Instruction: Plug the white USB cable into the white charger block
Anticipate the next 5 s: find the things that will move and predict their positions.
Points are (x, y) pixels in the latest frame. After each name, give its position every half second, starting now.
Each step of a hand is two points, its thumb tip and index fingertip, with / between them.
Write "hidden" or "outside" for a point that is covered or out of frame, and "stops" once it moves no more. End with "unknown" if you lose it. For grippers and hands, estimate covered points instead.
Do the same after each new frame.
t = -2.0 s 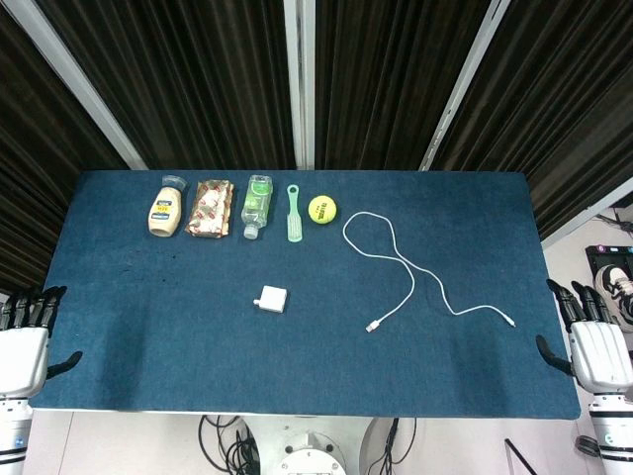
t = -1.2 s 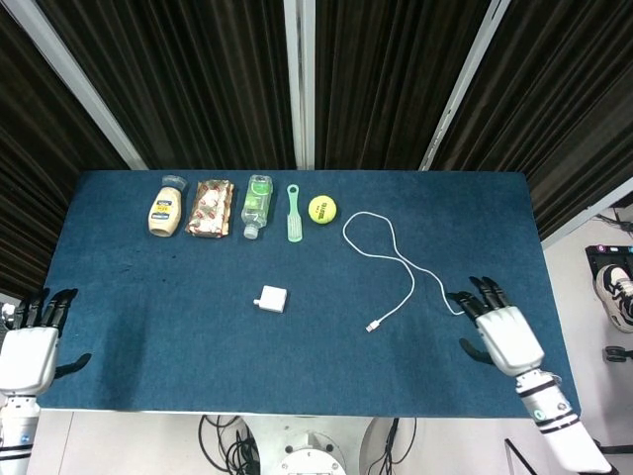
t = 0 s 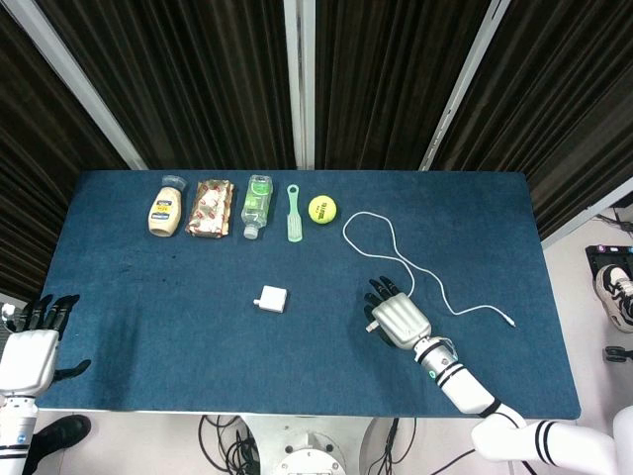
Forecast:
white charger block: (272, 299) (272, 299) (272, 299) (272, 299) (272, 299) (272, 299) (272, 299) (275, 299) (273, 297) (266, 290) (280, 281)
white USB cable: (410, 266) (410, 266) (412, 266) (415, 266) (419, 264) (426, 261) (427, 262) (425, 263) (416, 263) (407, 262) (404, 260)
left robot hand: (89, 361)/(78, 296) (89, 361)/(78, 296) (101, 355)/(95, 290) (130, 341)/(140, 277) (211, 334)/(238, 282) (251, 317)/(282, 275) (259, 315)/(284, 280) (267, 314)/(287, 282) (267, 315)/(282, 278) (259, 312)/(273, 268) (274, 303)/(285, 258)
right robot hand: (377, 332)/(366, 310) (379, 331)/(369, 310) (383, 328)/(374, 308) (395, 323)/(388, 303) (415, 304)/(409, 284) (437, 296)/(433, 277) (438, 297)/(434, 278) (435, 299)/(431, 279) (396, 297)/(391, 276) (341, 296)/(334, 273) (326, 288)/(322, 263)

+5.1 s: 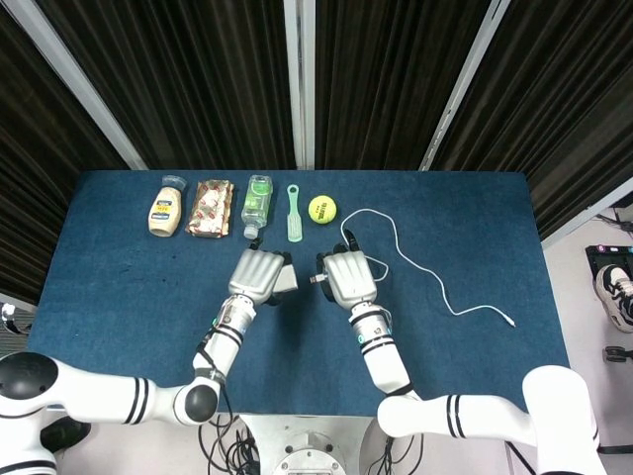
white charger block: (283, 279) (293, 279) (297, 279) stops
left robot hand: (277, 301)/(288, 256) (286, 302)/(298, 255) (290, 303)/(303, 256) (293, 303)/(306, 257) stops

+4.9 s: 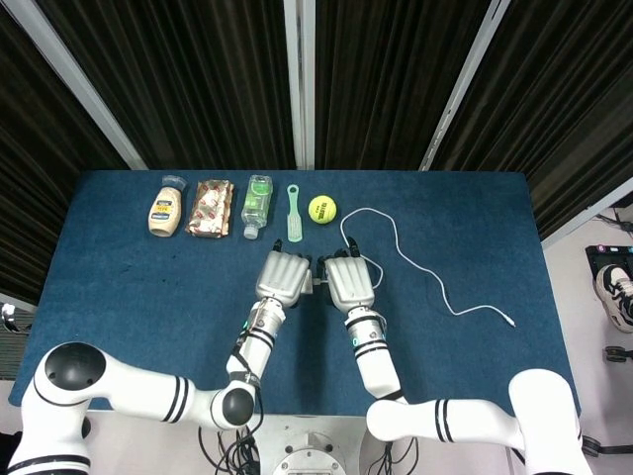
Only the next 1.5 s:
white charger block: (300, 281) (298, 283) (269, 289) (269, 295)
left robot hand: (295, 305)/(310, 258) (294, 306)/(308, 260) (267, 310)/(280, 268) (206, 280)/(204, 238)
right robot hand: (324, 290)/(320, 263) (328, 294)/(319, 254) (371, 290)/(360, 241) (420, 283)/(415, 236)

